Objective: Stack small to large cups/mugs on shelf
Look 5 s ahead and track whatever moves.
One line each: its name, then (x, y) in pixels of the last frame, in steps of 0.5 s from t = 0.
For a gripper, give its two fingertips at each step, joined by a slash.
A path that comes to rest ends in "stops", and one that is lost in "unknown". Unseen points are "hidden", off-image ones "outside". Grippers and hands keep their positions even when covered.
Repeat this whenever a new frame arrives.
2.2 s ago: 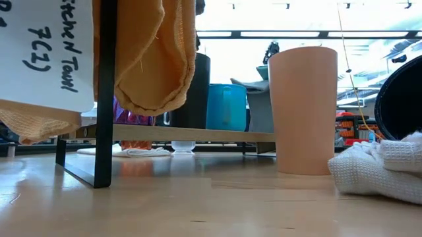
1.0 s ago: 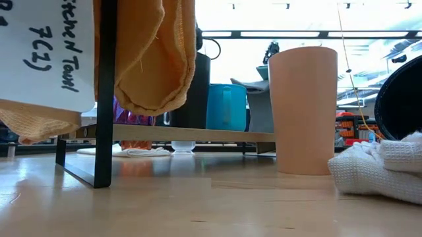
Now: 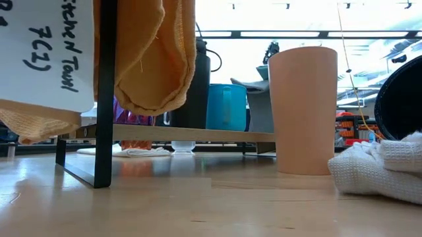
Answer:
left gripper: (165, 107)/(188, 107) (165, 112)/(188, 112) (165, 115)/(188, 115) (168, 115)/(181, 115) (169, 112)/(178, 112) (168, 107)/(178, 107) (167, 104)/(180, 104) (165, 104)/(182, 104) (164, 106)/(185, 106) (164, 113)/(184, 113) (167, 112)/(179, 112)

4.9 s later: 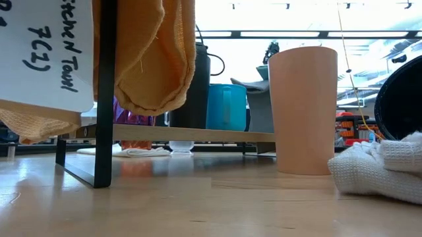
clear plastic mug: (181, 120) (181, 120) (178, 114) (178, 109) (177, 109) hidden (208, 88) (221, 88) (234, 89) (242, 96) (247, 101)
left gripper: (166, 113)/(179, 113) (169, 112)/(175, 112) (167, 106)/(174, 106) (167, 101)/(173, 101) (168, 96)/(174, 96) (178, 77)/(184, 77) (198, 77)/(203, 75) (212, 78)/(216, 76) (225, 79)/(229, 77) (233, 87)/(237, 85) (238, 91)/(242, 89)

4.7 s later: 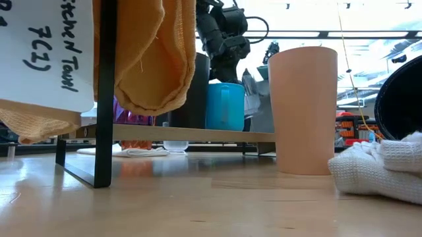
clear plastic mug: (244, 99) (248, 102) (248, 109) (247, 112) stops
left gripper: (236, 90)/(240, 88) (239, 91)/(243, 89) (255, 95)/(259, 93) (260, 97)/(264, 95) (257, 98)/(265, 95) (251, 92)/(263, 88) (239, 73)/(244, 69) (254, 50)/(260, 42) (237, 61)/(240, 58) (217, 80)/(223, 77) (196, 100)/(207, 98)

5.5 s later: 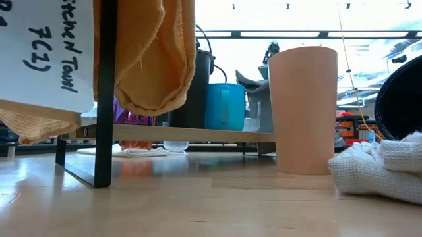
clear plastic mug: (175, 135) (175, 135) (175, 135) (175, 135) (171, 135) (196, 141) stops
left gripper: (175, 120)/(191, 118) (175, 120)/(191, 118) (175, 120)/(191, 118) (175, 120)/(191, 118) (163, 122)/(181, 120) (175, 126)/(191, 124) (175, 121)/(191, 119) (175, 116)/(191, 114) (175, 111)/(191, 109) (173, 118)/(189, 116) (166, 117)/(182, 115)

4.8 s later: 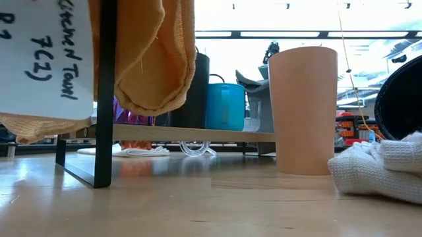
clear plastic mug: (196, 141) (196, 141) (202, 141) stops
orange kitchen towel with tag: (92, 59) (94, 59) (94, 59) (101, 65) (104, 68) stops
left gripper: (171, 122)/(187, 120) (158, 110)/(175, 108) (145, 98)/(161, 96) (123, 80)/(140, 78) (90, 73)/(106, 72) (75, 72)/(91, 71) stops
right gripper: outside outside outside outside (222, 15)/(221, 23) (218, 49)/(219, 56) (213, 86)/(217, 95) (208, 102)/(213, 113) (203, 115)/(209, 126) (200, 123)/(207, 134) (198, 123)/(204, 134)

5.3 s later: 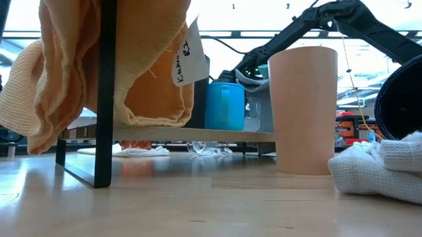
clear plastic mug: (206, 142) (201, 140) (201, 135) (207, 119) (216, 70) (224, 21) hidden hidden hidden (271, 98) (267, 100)
right gripper: (198, 124)/(203, 134) (195, 125)/(198, 130) (193, 118)/(195, 123) (199, 103)/(202, 108) (211, 51)/(214, 59) (222, 0)/(227, 9) outside outside outside (275, 87)/(280, 87) (273, 88)/(278, 88)

